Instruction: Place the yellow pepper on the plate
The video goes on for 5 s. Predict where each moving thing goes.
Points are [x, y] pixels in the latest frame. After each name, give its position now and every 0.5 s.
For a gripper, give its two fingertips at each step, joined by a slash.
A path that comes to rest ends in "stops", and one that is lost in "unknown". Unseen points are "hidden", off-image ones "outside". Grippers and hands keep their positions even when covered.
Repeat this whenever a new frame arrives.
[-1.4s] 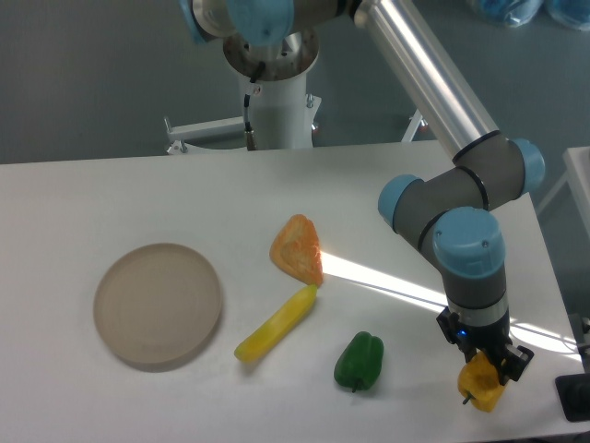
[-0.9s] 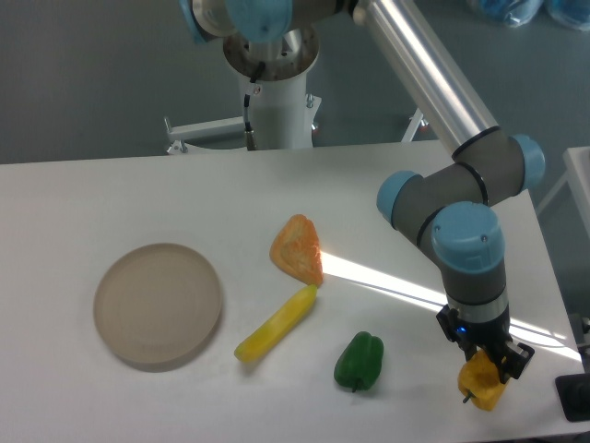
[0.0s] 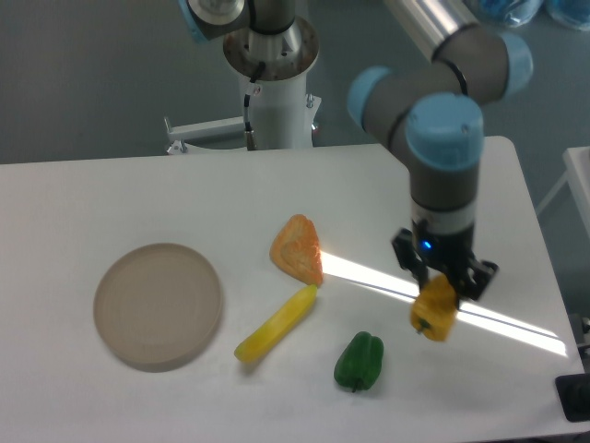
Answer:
yellow pepper: [435, 308] [349, 281] [266, 267] [206, 277] [173, 292] [164, 295] stops
gripper: [456, 303]/[435, 293] [370, 265]/[349, 257] [285, 258]/[263, 252] [217, 268]/[196, 263] [184, 287]/[166, 280] [174, 283]/[158, 274] [171, 294]/[153, 287] [173, 293]/[155, 286] [173, 292]/[156, 285] [179, 294]/[150, 281] [185, 292]/[141, 273]

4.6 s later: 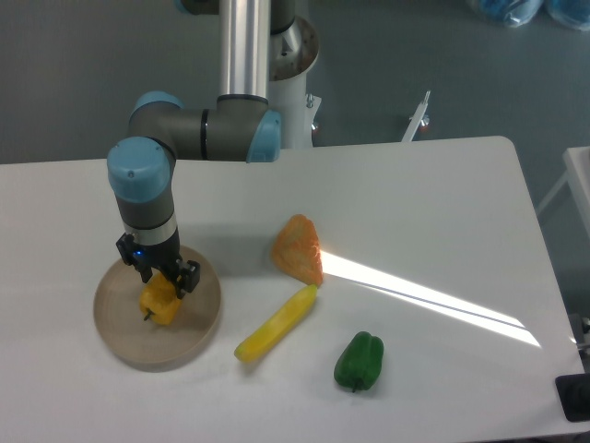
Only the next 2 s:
gripper: [181, 295]/[149, 280] [186, 291]/[141, 272] [267, 278]/[216, 264] [386, 268]/[334, 250] [422, 278]/[371, 258]

